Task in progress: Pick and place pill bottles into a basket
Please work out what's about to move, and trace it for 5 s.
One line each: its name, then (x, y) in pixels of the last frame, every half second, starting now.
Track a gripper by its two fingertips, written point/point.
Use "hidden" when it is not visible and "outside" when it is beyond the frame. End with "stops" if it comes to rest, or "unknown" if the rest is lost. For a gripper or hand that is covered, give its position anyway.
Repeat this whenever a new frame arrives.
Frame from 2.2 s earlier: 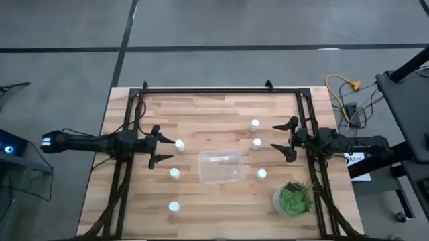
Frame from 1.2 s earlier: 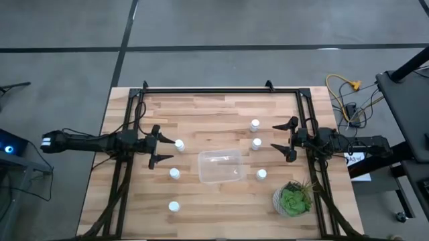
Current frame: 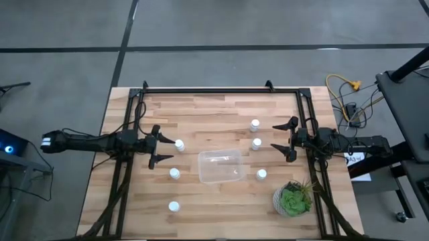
robot's right gripper: (270, 144)/(272, 128) (270, 144)/(272, 128) (270, 144)/(272, 128) (271, 142)/(271, 129) (273, 136)/(270, 134) (291, 124)/(280, 121) (338, 110)/(319, 100) (358, 101)/(342, 81) (304, 108)/(295, 91) (277, 140)/(275, 124) (274, 157)/(273, 140)

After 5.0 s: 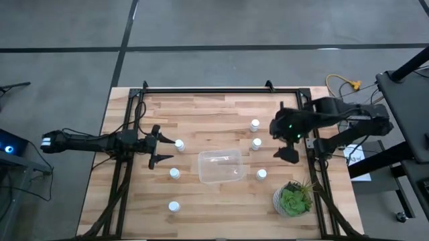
robot's right gripper: (274, 157)/(273, 140) (272, 169)/(269, 151) (272, 169)/(270, 152) (269, 170)/(267, 152) (261, 171)/(258, 153) (262, 172)/(259, 155) (262, 178)/(259, 161) (262, 180)/(259, 164) (261, 182)/(258, 167) (262, 181)/(259, 167) (262, 179)/(260, 170)

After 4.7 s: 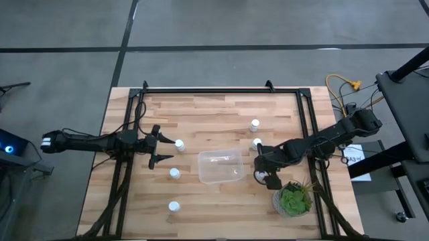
robot's right gripper: (263, 180)/(261, 168) (262, 179)/(260, 170) (260, 179)/(258, 171) (260, 180)/(259, 174) (253, 176)/(252, 169) (234, 171)/(233, 164) (233, 173)/(232, 166) (229, 170)/(229, 164) (231, 172)/(232, 166) (233, 174)/(233, 168) (234, 175)/(235, 168)

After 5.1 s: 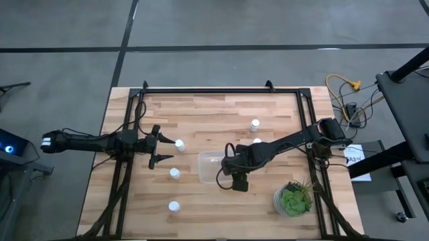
white pill bottle: (256, 144) (256, 144) (256, 144) hidden (256, 144) (256, 144) (256, 144) (256, 144) (255, 144) (254, 143) (249, 138)
robot's right gripper: (235, 175)/(235, 168) (235, 177)/(235, 168) (235, 176)/(236, 167) (240, 159)/(242, 150) (251, 146)/(253, 133) (257, 150)/(257, 136) (256, 147)/(256, 134) (254, 149)/(254, 136) (255, 150)/(254, 137) (254, 148)/(254, 142) (246, 140)/(246, 134)

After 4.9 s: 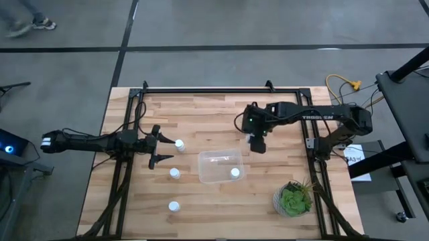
white pill bottle: (251, 137) (241, 141) hidden hidden hidden hidden hidden (234, 164) stops
robot's right gripper: (249, 142)/(249, 136) (242, 142)/(242, 136) (239, 157)/(239, 150) (234, 162)/(233, 155) (231, 163)/(231, 157) (232, 164)/(232, 158) (233, 166)/(232, 159) (234, 167)/(233, 159) stops

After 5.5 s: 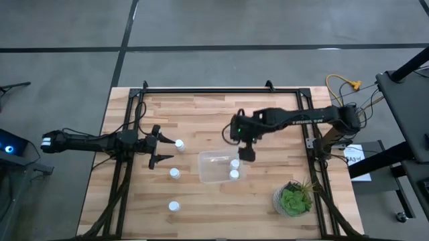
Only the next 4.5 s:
white pill bottle: hidden hidden (254, 125) (254, 125) (254, 125) (254, 125) (254, 125) (254, 125) (246, 123) (237, 135)
robot's right gripper: (238, 153)/(238, 140) (245, 134)/(246, 121) (252, 128)/(253, 116) (251, 129)/(252, 117) (254, 129)/(256, 118) (253, 129)/(254, 118) (252, 127)/(253, 120) (252, 127)/(253, 123) (246, 123)/(246, 118) (235, 136)/(235, 130)

